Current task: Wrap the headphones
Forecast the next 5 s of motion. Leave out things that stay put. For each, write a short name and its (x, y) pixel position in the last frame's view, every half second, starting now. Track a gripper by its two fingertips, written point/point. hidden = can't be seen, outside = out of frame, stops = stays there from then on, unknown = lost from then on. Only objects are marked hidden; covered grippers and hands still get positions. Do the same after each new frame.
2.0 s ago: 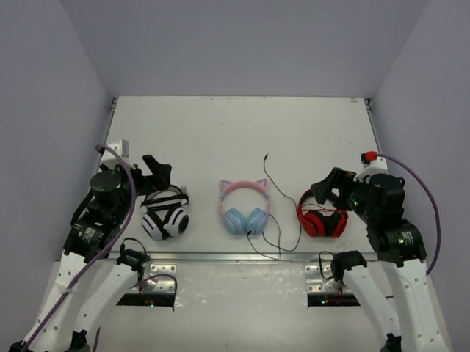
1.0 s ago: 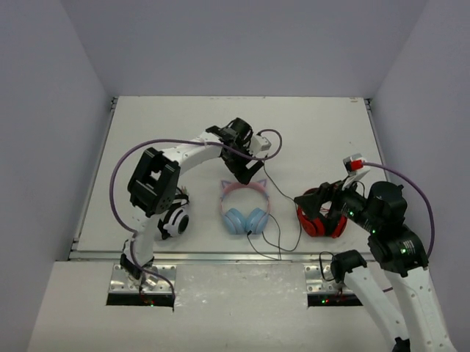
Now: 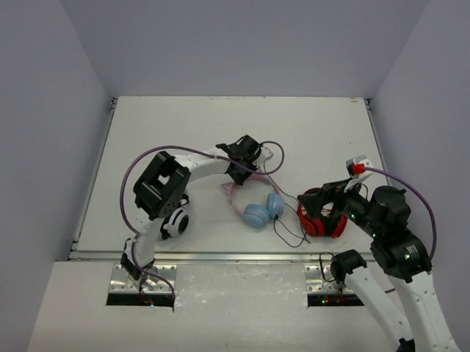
pink and blue cat-ear headphones: (254, 200) (221, 161) (213, 110) (203, 91) (184, 69) (164, 56) (166, 59) (197, 77) (202, 90) (210, 121) (243, 166)
robot's left gripper: (239, 180)/(240, 181) (198, 144)/(199, 145) (175, 104)/(177, 104) (158, 90)/(160, 90) (142, 73)/(144, 72) (104, 59)/(106, 58) (119, 68)/(121, 67) (155, 78)/(157, 78) (162, 77)/(164, 77) (172, 123)/(174, 123) (226, 145)/(227, 146)
robot's right gripper: (299, 195)/(322, 185) (289, 188)/(310, 176) (259, 161)/(275, 146) (257, 144)/(259, 142) (246, 135)/(256, 122) (253, 165)/(260, 160) (273, 147)/(280, 142) (254, 139)/(262, 122) (252, 152)/(252, 152) (290, 120)/(290, 120) (268, 134)/(268, 134)

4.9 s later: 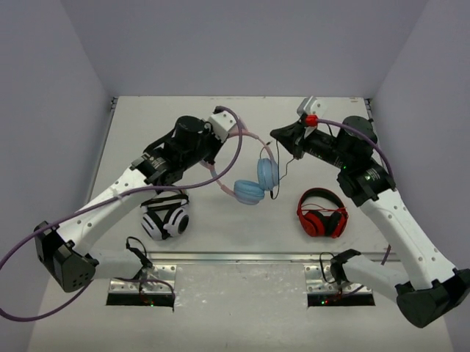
pink and blue cat-ear headphones: (242, 165) (252, 171) (251, 170) (252, 167) (259, 157) (242, 110) (217, 64) (208, 39) (211, 57) (218, 117) (229, 161)
robot's left gripper: (222, 141)/(223, 142) (232, 146)/(233, 147) (233, 146)/(234, 147) (228, 141)/(229, 142) (233, 131)/(234, 132) (201, 89)/(203, 89) (175, 60)/(176, 60) (163, 53)/(165, 52) (164, 51)/(165, 50) (179, 126)/(180, 126) (196, 153)/(198, 153)
robot's right gripper: (271, 132)/(271, 132) (264, 129)/(264, 129) (268, 126)/(268, 126) (270, 127)/(270, 127) (256, 132)/(257, 131) (241, 138)/(242, 137) (232, 144)/(232, 144) (230, 174)/(230, 174) (235, 178)/(235, 178) (242, 144)/(242, 144) (255, 127)/(255, 127)

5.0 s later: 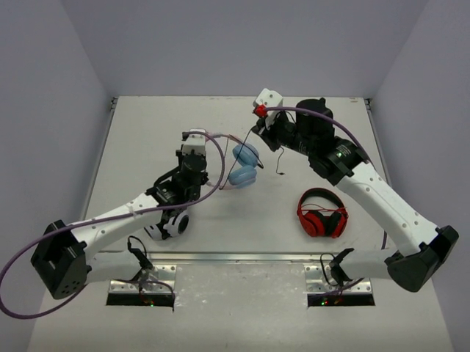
pink and blue cat-ear headphones: (228, 161) (243, 163) (250, 165) (245, 157) (250, 137) (252, 112) (238, 96) (224, 72) (229, 91) (219, 129) (225, 143)
robot's left gripper: (195, 153)/(196, 153) (211, 155)/(212, 155) (217, 151)/(219, 152) (210, 141)/(212, 142) (205, 109)/(208, 110) (204, 92)/(207, 93) (186, 82)/(189, 82) (183, 64)/(186, 64) (190, 89)/(192, 88) (184, 129)/(186, 128) (190, 142)/(192, 141)
robot's right gripper: (254, 128)/(254, 128) (267, 117)/(267, 117) (264, 114)/(264, 114) (260, 115)/(260, 115) (244, 114)/(245, 113) (236, 122)/(237, 121) (228, 131)/(228, 131) (221, 158)/(221, 158) (222, 158)/(222, 158) (234, 161)/(234, 161) (241, 146)/(241, 146)

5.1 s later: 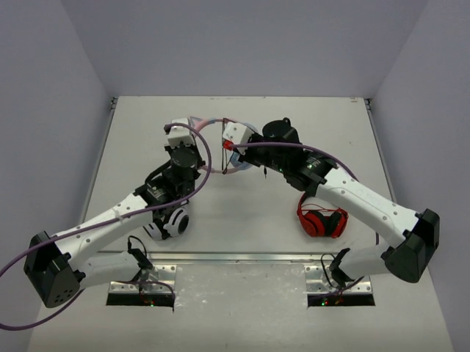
pink and blue cat-ear headphones: (226, 145) (231, 148) (232, 156) (242, 158) (244, 161) (246, 160) (245, 158) (243, 141) (245, 140) (240, 159) (241, 162)
robot's left gripper: (192, 142)/(194, 142) (198, 145)/(200, 145) (198, 148)/(200, 148) (208, 148)/(210, 148) (211, 149)/(212, 150) (213, 146)/(215, 147) (215, 141)/(217, 142) (218, 120)/(219, 121) (234, 115)/(235, 116) (237, 139)/(238, 140) (239, 138)/(240, 139)
robot's right gripper: (241, 144)/(241, 144) (242, 140)/(242, 139) (247, 134)/(248, 133) (249, 128)/(249, 128) (255, 123)/(256, 121) (257, 127)/(260, 122) (268, 123)/(282, 108) (290, 119)/(309, 111) (312, 119)/(338, 123) (303, 158)/(326, 158) (297, 168)/(319, 166)

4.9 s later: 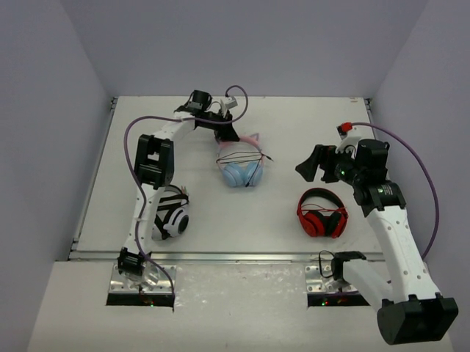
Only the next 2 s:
robot's left gripper: (239, 138)/(239, 139) (242, 141)/(243, 143) (247, 140)/(250, 145) (194, 98)/(217, 98) (100, 137)/(129, 121)
robot's right gripper: (298, 167)/(320, 165) (296, 170)/(316, 167) (295, 171)/(315, 168) (308, 166)/(333, 166) (324, 166)/(352, 168)

